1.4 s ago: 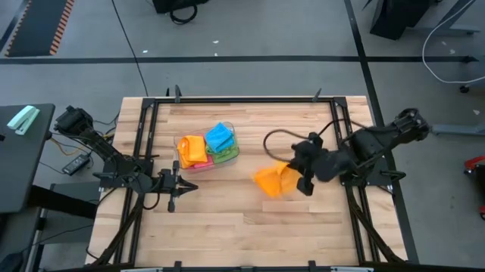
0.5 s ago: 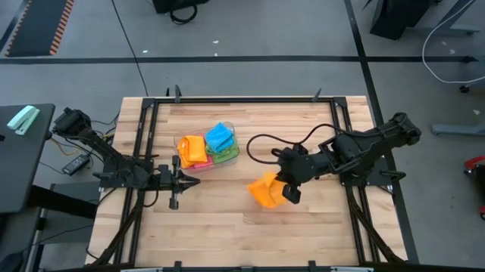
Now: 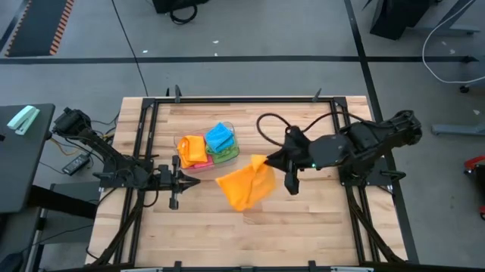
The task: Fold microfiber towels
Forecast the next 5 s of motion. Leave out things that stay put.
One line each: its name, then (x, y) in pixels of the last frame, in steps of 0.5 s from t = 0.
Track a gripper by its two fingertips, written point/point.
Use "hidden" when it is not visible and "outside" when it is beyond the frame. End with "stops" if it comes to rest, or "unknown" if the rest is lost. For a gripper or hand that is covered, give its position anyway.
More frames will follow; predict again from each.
orange microfiber towel: (248, 184) (253, 187) (259, 191) (262, 193) (262, 193) (262, 193) (262, 193) (261, 191) (255, 177) (245, 160) (245, 162)
robot's left gripper: (200, 181)/(200, 182) (200, 181)/(200, 182) (200, 181)/(200, 183) (200, 181)/(200, 182) (200, 180)/(200, 181) (200, 181)/(200, 182) (200, 183)/(200, 184) (216, 182)/(217, 187) (228, 186)/(228, 195) (231, 181)/(232, 192) (237, 180)/(238, 191)
robot's right gripper: (263, 165)/(264, 162) (266, 167)/(266, 165) (272, 166)/(274, 162) (274, 182)/(276, 176) (276, 193)/(277, 187) (281, 196)/(283, 189) (283, 194)/(284, 194) (273, 183)/(273, 182) (258, 151)/(258, 151) (254, 139)/(254, 139) (251, 139)/(252, 138)

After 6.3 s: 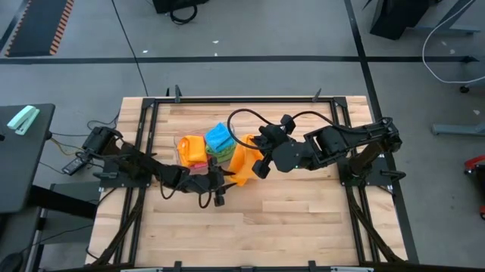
orange microfiber towel: (245, 161) (245, 161) (245, 168) (244, 174) (242, 181) (242, 190) (247, 197) (251, 203) (251, 201) stops
robot's left gripper: (235, 175)/(237, 183) (236, 176)/(237, 182) (232, 190)/(232, 191) (222, 187)/(222, 187) (216, 185)/(216, 185) (216, 199)/(215, 200) (213, 208)/(212, 208) (227, 179)/(227, 179) (228, 179)/(228, 179) (218, 179)/(218, 180) (216, 188)/(216, 190)
robot's right gripper: (252, 139)/(252, 139) (252, 139)/(252, 139) (260, 143)/(260, 143) (265, 151)/(265, 151) (272, 161)/(272, 161) (276, 177)/(276, 177) (287, 208)/(287, 208) (282, 172)/(282, 172) (273, 169)/(274, 168) (271, 158)/(273, 150) (268, 176)/(269, 166)

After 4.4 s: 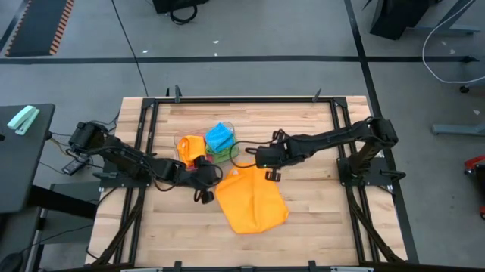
orange microfiber towel: (251, 199) (251, 199) (251, 199) (251, 199) (250, 199) (249, 199) (243, 201) stops
robot's left gripper: (221, 179)/(221, 180) (215, 185)/(215, 186) (216, 199)/(215, 202) (223, 198)/(221, 204) (221, 195)/(218, 200) (216, 201)/(215, 202) (206, 206)/(206, 206) (204, 206)/(204, 206) (190, 207)/(190, 207) (199, 205)/(199, 205) (236, 197)/(236, 197)
robot's right gripper: (267, 161)/(268, 155) (270, 169)/(271, 160) (263, 202)/(262, 192) (264, 206)/(264, 196) (262, 205)/(263, 195) (260, 206)/(260, 196) (264, 206)/(264, 196) (255, 204)/(256, 194) (259, 197)/(260, 188) (259, 200)/(260, 191) (268, 204)/(269, 195)

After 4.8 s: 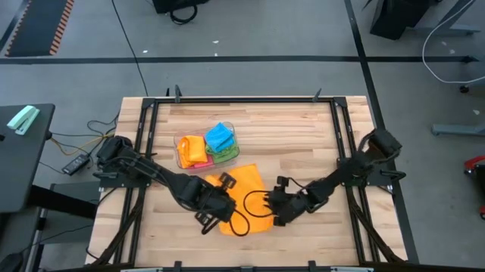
robot's left gripper: (226, 198)/(225, 199) (240, 196)/(239, 197) (248, 204)/(246, 208) (230, 206)/(227, 215) (228, 209)/(226, 215) (243, 227)/(243, 227) (258, 221)/(257, 222) (264, 225)/(263, 227) (265, 228)/(261, 237) (265, 225)/(261, 232) (261, 219)/(256, 229)
robot's right gripper: (264, 204)/(265, 194) (271, 207)/(272, 197) (272, 207)/(273, 197) (266, 216)/(266, 206) (264, 219)/(265, 209) (265, 220)/(265, 210) (277, 227)/(276, 217) (281, 225)/(280, 215) stops

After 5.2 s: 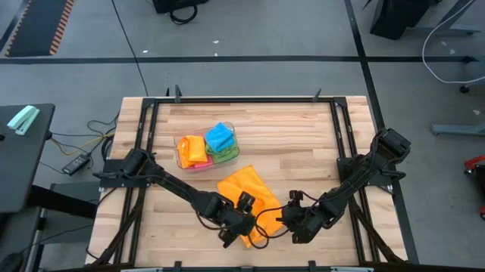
orange microfiber towel: (250, 204) (250, 204) (246, 209) (241, 212) (241, 212) (241, 211) stops
robot's left gripper: (253, 214)/(246, 226) (229, 197)/(225, 205) (218, 212)/(217, 219) (224, 217)/(222, 224) (216, 212)/(215, 217) (212, 213)/(211, 218) stops
robot's right gripper: (283, 224)/(283, 213) (278, 220)/(278, 209) (279, 217)/(279, 207) (271, 218)/(271, 207) (274, 219)/(274, 209) (277, 214)/(277, 204) (281, 213)/(280, 204) (265, 224)/(263, 214) (245, 237)/(242, 227) (246, 231)/(244, 221) (254, 230)/(252, 220)

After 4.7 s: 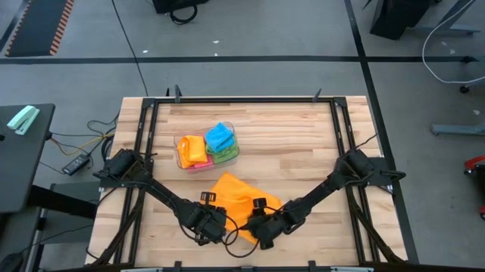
robot's right gripper: (251, 230)/(249, 220) (252, 228)/(250, 220) (248, 230)/(247, 223) (249, 227)/(249, 224) (250, 227)/(250, 225) (251, 227)/(251, 225) (254, 229)/(253, 222) (255, 225)/(255, 223) (262, 220)/(261, 218) (268, 219)/(268, 216) (266, 248)/(264, 240)

